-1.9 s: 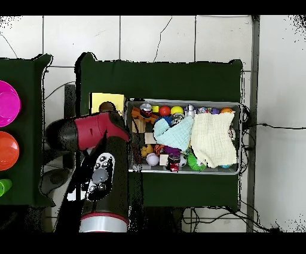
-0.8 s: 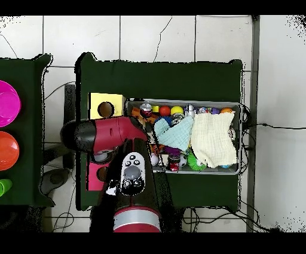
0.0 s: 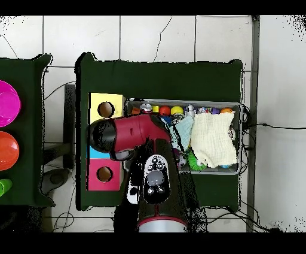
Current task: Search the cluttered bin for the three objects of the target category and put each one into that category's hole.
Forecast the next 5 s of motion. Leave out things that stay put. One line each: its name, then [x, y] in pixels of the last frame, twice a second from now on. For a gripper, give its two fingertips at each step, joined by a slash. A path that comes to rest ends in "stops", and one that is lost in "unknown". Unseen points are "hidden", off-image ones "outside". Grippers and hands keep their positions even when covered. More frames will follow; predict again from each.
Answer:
gripper: [125, 151]/[134, 148] [150, 143]/[159, 141] [171, 136]/[181, 134] [186, 123]/[196, 122] [200, 110]/[210, 107] [207, 110]/[216, 105] [206, 112]/[214, 107] [202, 116]/[210, 112] [205, 118]/[213, 113] [208, 123]/[216, 118] [209, 128]/[217, 124]

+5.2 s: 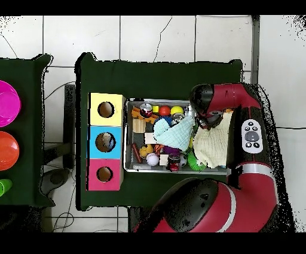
cream cloth: [214, 140] [214, 140] [214, 140] [216, 139] [209, 136] [194, 132] [177, 128] [167, 127] [167, 127] [171, 128] [176, 129]
gripper: [212, 128]/[215, 126] [213, 126]/[213, 126] [213, 128]/[213, 128] [216, 127]/[216, 127] [209, 126]/[209, 126] [189, 123]/[189, 123] [160, 120]/[160, 120] [145, 123]/[145, 123] [149, 125]/[149, 125] [150, 131]/[159, 126] [155, 131]/[163, 126]

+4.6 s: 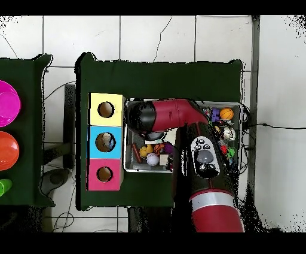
cream cloth: [171, 128] [177, 129] [182, 130] stops
gripper: [150, 131]/[159, 126] [155, 131]/[163, 126] [170, 128]/[179, 124] [184, 125]/[194, 121] [196, 117]/[206, 114] [205, 114]/[215, 111] [206, 112]/[216, 109] [205, 115]/[214, 110] [206, 120]/[214, 115] [221, 126]/[230, 122] [232, 134]/[242, 130]

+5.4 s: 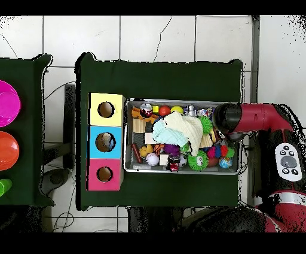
gripper: [228, 137]/[236, 133] [225, 137]/[233, 133] [225, 138]/[233, 134] [226, 133]/[234, 130] [227, 126]/[235, 123] [223, 124]/[232, 121] [219, 122]/[228, 119] [223, 112]/[232, 108] [225, 105]/[235, 101] [217, 111]/[226, 106] [208, 122]/[217, 118]

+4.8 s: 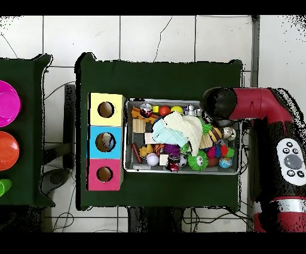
gripper: [214, 115]/[223, 110] [208, 126]/[216, 121] [212, 136]/[221, 131] [217, 141]/[225, 136] [216, 145]/[224, 140] [217, 147]/[225, 142] [220, 145]/[227, 140] stops

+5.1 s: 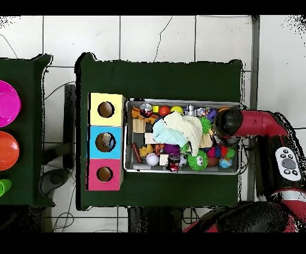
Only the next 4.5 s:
gripper: [220, 143]/[228, 139] [220, 142]/[227, 139] [223, 139]/[225, 137] stops

